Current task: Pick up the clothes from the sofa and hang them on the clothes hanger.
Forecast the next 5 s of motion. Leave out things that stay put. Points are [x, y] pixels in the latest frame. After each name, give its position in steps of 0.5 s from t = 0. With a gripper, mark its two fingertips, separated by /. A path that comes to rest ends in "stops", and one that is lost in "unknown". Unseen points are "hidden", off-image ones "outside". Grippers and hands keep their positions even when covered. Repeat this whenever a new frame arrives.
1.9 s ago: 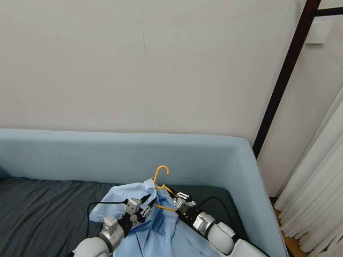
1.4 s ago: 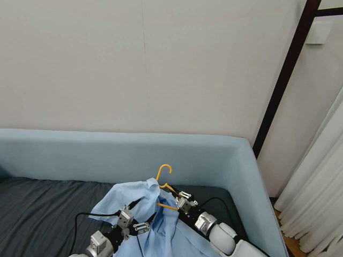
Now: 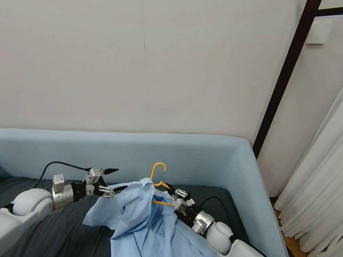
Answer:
light blue shirt: [150, 222] [150, 222] [151, 222] [151, 223] [152, 224] [150, 223] [145, 226] [139, 230] [137, 232] stops
orange plastic hanger: [152, 189] [153, 188] [154, 188] [154, 187] [155, 188] [152, 185] [142, 189] [131, 195] [127, 198] [130, 199] [131, 200]
robot's left gripper: [117, 170]/[126, 186] [127, 170]/[133, 185] [138, 175]/[141, 189] [143, 182]/[144, 189] [144, 187]/[144, 188] [141, 184]/[141, 185] [129, 192]/[129, 194] [110, 195]/[111, 196] [113, 201]/[113, 203] [115, 202]/[115, 204] [117, 204]/[117, 205]
robot's right gripper: [168, 185]/[167, 186] [169, 183]/[168, 184] [170, 183]/[169, 184] [170, 183]/[169, 183] [170, 183]/[170, 184] [172, 182]/[169, 187] [186, 181]/[174, 194] [200, 197]/[185, 210] [185, 213]/[173, 228] [183, 213]/[173, 229] [182, 208]/[173, 223]

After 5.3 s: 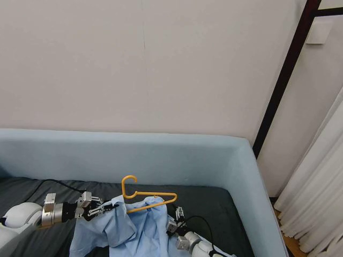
light blue shirt: [135, 232] [135, 232] [135, 232] [135, 230] [139, 228] [142, 225] [147, 223] [144, 220] [149, 218] [155, 217] [160, 214]
orange plastic hanger: [131, 200] [130, 200] [129, 200] [129, 198] [126, 198] [123, 197] [127, 204] [131, 199] [137, 199] [151, 197] [156, 186]
robot's left gripper: [116, 203]/[116, 204] [115, 203]/[116, 204] [115, 203]/[115, 205] [114, 201]/[114, 202] [112, 201]/[112, 202] [108, 199]/[108, 200] [112, 206]/[112, 207] [117, 201]/[117, 202] [124, 202]/[124, 203] [142, 201]/[142, 202] [146, 191]/[146, 192]
robot's right gripper: [172, 205]/[165, 219] [173, 208]/[169, 214] [170, 212]/[170, 212] [178, 205]/[178, 205] [186, 191]/[186, 191] [194, 178]/[194, 178] [190, 169]/[190, 169] [194, 162]/[194, 162] [193, 158]/[193, 158] [194, 159]/[194, 159] [198, 156]/[198, 156]

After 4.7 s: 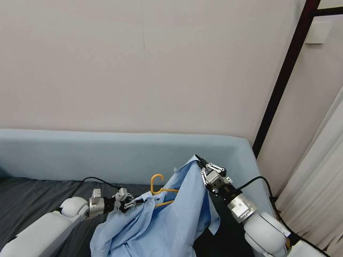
light blue shirt: [158, 216] [162, 213] [159, 206] [156, 200] [155, 191] [159, 177] [167, 167] [178, 167] [190, 170] [194, 172] [195, 173]
orange plastic hanger: [156, 196] [156, 179] [154, 165] [152, 151] [151, 142] [154, 125] [164, 114] [183, 119] [200, 123] [205, 125] [205, 128]
robot's left gripper: [144, 198]/[144, 199] [144, 181]/[145, 182] [141, 167]/[141, 167] [142, 154]/[142, 155] [138, 145]/[139, 146] [139, 127]/[139, 128] [151, 113]/[152, 114] [167, 117]/[167, 119] [185, 123]/[185, 125] [189, 126]/[189, 128] [187, 127]/[187, 129]
robot's right gripper: [196, 156]/[196, 156] [200, 160]/[200, 160] [198, 187]/[198, 187] [190, 194]/[190, 194] [186, 195]/[186, 195] [193, 195]/[187, 199] [211, 189]/[192, 198] [234, 151]/[208, 157] [239, 142]/[213, 146] [236, 141]/[216, 145] [229, 141]/[222, 142]

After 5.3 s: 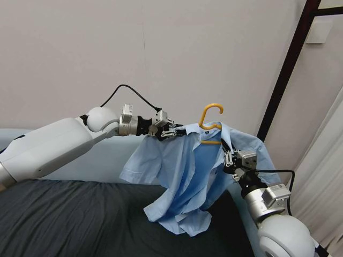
light blue shirt: [194, 174] [193, 177] [197, 174] [190, 170] [185, 170] [183, 174] [186, 178] [190, 180] [190, 180] [193, 179] [196, 178]
orange plastic hanger: [205, 130] [205, 138] [207, 134] [193, 124] [184, 125] [181, 135] [185, 143] [189, 147] [190, 147] [191, 144] [193, 140]
robot's left gripper: [188, 131]/[188, 132] [191, 137]/[191, 139] [192, 132]/[192, 133] [179, 124]/[179, 126] [168, 126]/[168, 127] [168, 135]/[168, 136] [172, 140]/[172, 142] [177, 142]/[177, 144] [177, 143]/[177, 145] [173, 131]/[173, 146] [159, 124]/[160, 149]
robot's right gripper: [224, 139]/[224, 139] [213, 136]/[213, 136] [207, 149]/[205, 150] [218, 150]/[203, 156] [232, 137]/[208, 151] [237, 129]/[218, 146] [231, 136]/[220, 152] [223, 148]/[220, 154] [221, 153]/[220, 155] [222, 152]/[221, 154] [224, 151]/[223, 152]

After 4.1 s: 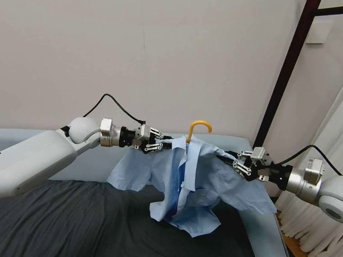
light blue shirt: [190, 180] [194, 179] [197, 178] [200, 176] [202, 175] [204, 174] [204, 174] [207, 174] [210, 175] [209, 174] [207, 165]
orange plastic hanger: [190, 147] [192, 143] [194, 139] [196, 135] [196, 134] [197, 133] [198, 133] [201, 134] [202, 135] [202, 132] [206, 118]
robot's left gripper: [177, 142]/[177, 145] [171, 129]/[172, 146] [156, 128]/[157, 154] [143, 115]/[158, 134] [153, 125]/[171, 136] [165, 127]/[175, 133] [175, 131]/[175, 131] [184, 134]/[184, 134] [179, 139]/[183, 142] [166, 128]/[181, 142] [141, 126]/[163, 141]
robot's right gripper: [221, 152]/[220, 155] [222, 152]/[221, 154] [225, 149]/[224, 151] [224, 148]/[223, 149] [225, 146]/[224, 147] [225, 146]/[224, 147] [225, 146]/[224, 147] [228, 146]/[227, 148] [229, 144]/[228, 145] [229, 145]/[228, 147] [234, 131]/[233, 132]

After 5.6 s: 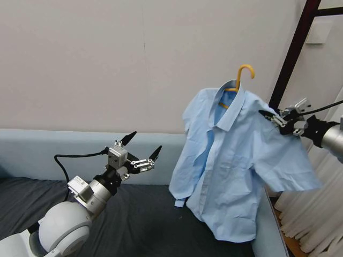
light blue shirt: [236, 161] [276, 141] [297, 140] [302, 140] [305, 133] [309, 127] [316, 122] [315, 117] [305, 111] [300, 107] [301, 110]
orange plastic hanger: [235, 99] [294, 67] hidden hidden hidden hidden hidden hidden [333, 37] [325, 37] [328, 40]
robot's left gripper: [136, 133]/[159, 146] [135, 139]/[158, 150] [124, 157]/[147, 163] [113, 176]/[137, 179] [110, 187]/[135, 190] [106, 189]/[132, 191] stops
robot's right gripper: [263, 109]/[262, 110] [327, 77]/[324, 78] outside outside outside outside outside outside outside [330, 40]/[327, 42] [340, 47]/[331, 50]

